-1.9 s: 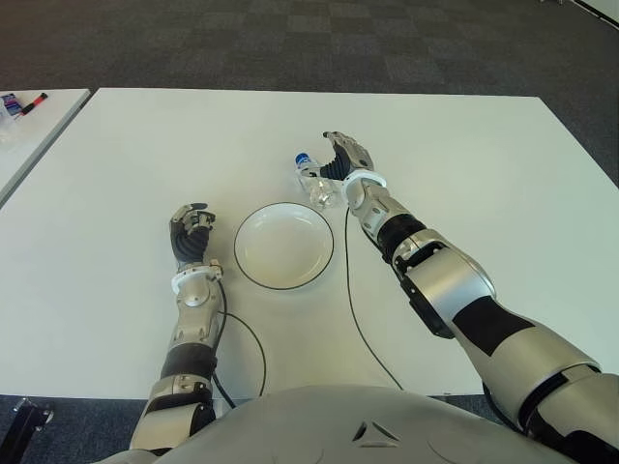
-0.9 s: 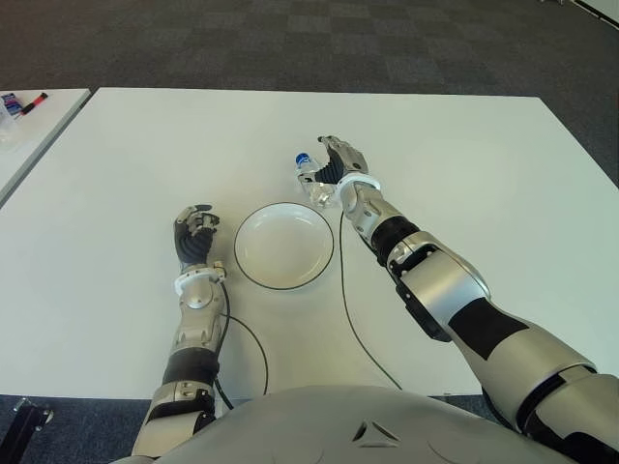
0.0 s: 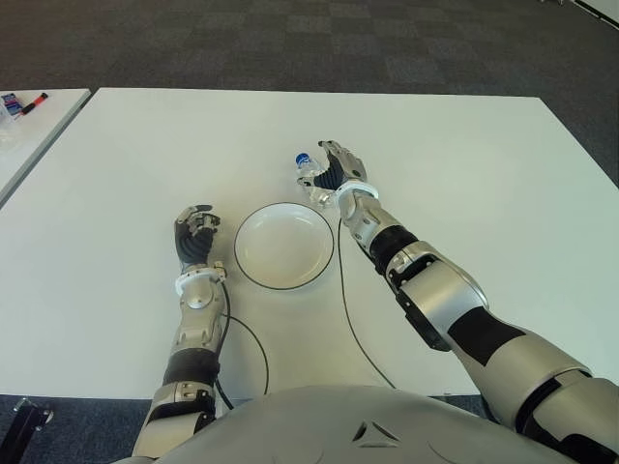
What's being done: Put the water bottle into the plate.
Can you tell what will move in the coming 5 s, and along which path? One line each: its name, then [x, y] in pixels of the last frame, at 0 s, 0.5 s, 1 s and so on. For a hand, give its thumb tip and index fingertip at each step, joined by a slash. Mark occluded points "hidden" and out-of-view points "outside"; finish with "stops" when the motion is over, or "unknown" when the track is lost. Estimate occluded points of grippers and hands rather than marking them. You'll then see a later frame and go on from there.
right robot hand: [298, 181]/[319, 143] [295, 186]/[316, 149] [290, 186]/[312, 145] [289, 186]/[312, 142] [297, 193]/[318, 155] [296, 196]/[316, 157] [297, 195]/[317, 156] [298, 190]/[317, 152] stops

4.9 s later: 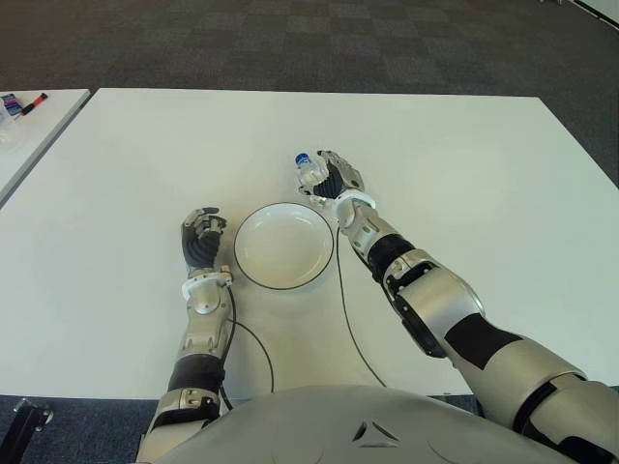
right robot hand: [299, 188]/[317, 153] [302, 191]/[321, 156] [303, 193]/[322, 158] [303, 194]/[321, 159] [302, 197]/[319, 161] [302, 200]/[319, 163] [302, 201]/[320, 164] [303, 203]/[322, 169] [303, 203]/[321, 169] stops

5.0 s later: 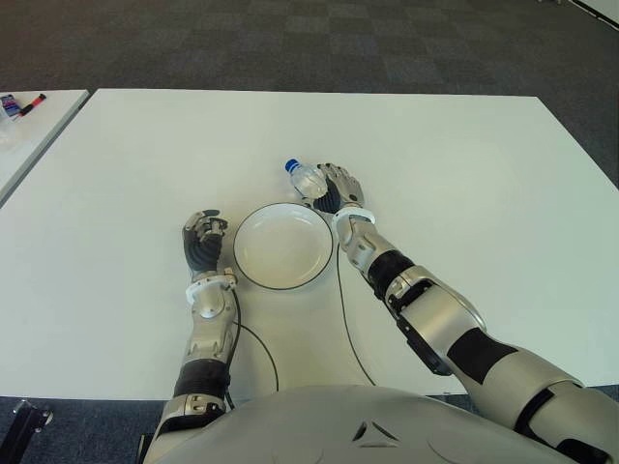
right robot hand: [302, 201]/[318, 165] [290, 197]/[307, 157] [287, 196]/[304, 155] [294, 198]/[311, 160] [296, 195]/[312, 162] [300, 195]/[316, 163] [304, 196]/[320, 163] [308, 195]/[325, 161] [312, 193]/[329, 158] [315, 196]/[332, 160] [318, 198]/[336, 161]

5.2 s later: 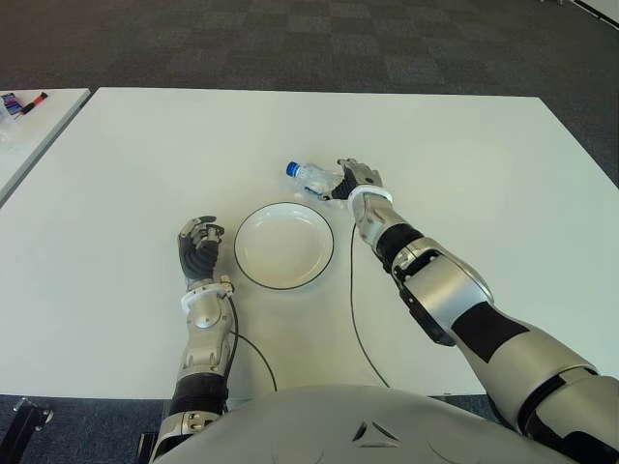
right robot hand: [319, 197]/[338, 161] [319, 196]/[339, 158] [321, 198]/[341, 165] [323, 199]/[344, 168] [325, 197]/[346, 166] [325, 194]/[346, 166] [325, 191]/[344, 166] [326, 189]/[344, 165] [328, 195]/[346, 170] [333, 199]/[351, 171] [332, 196]/[351, 160]

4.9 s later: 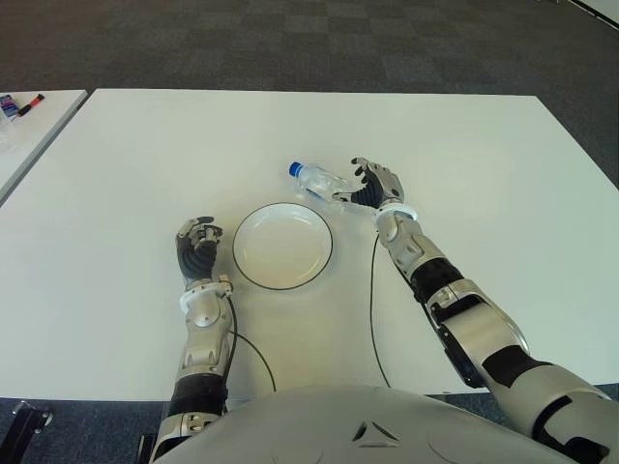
right robot hand: [333, 196]/[352, 160] [328, 196]/[345, 158] [324, 195]/[339, 156] [320, 192]/[335, 155] [311, 188]/[325, 149] [303, 189]/[317, 151] [296, 193]/[307, 154] [292, 196]/[302, 157] [292, 196]/[302, 156] [286, 196]/[295, 155] [281, 200]/[290, 156]

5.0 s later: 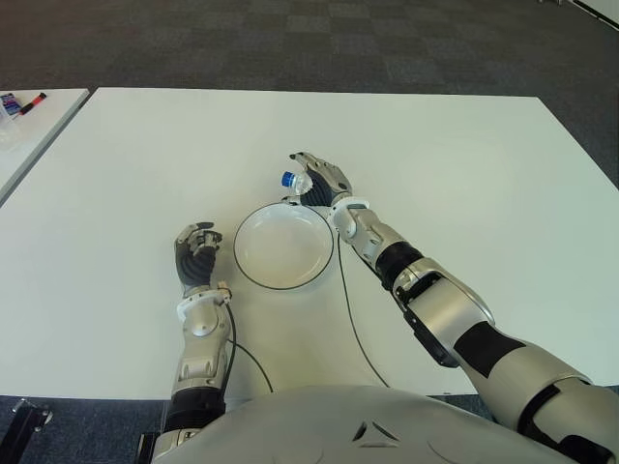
right robot hand: [281, 200]/[290, 156] [279, 201]/[287, 155] [278, 200]/[288, 152] [279, 199]/[289, 151] [280, 198]/[289, 150] [283, 193]/[293, 145] [285, 189]/[296, 140] [289, 188]/[302, 141] [292, 192]/[302, 148] [290, 192]/[301, 149] [287, 194]/[297, 150]

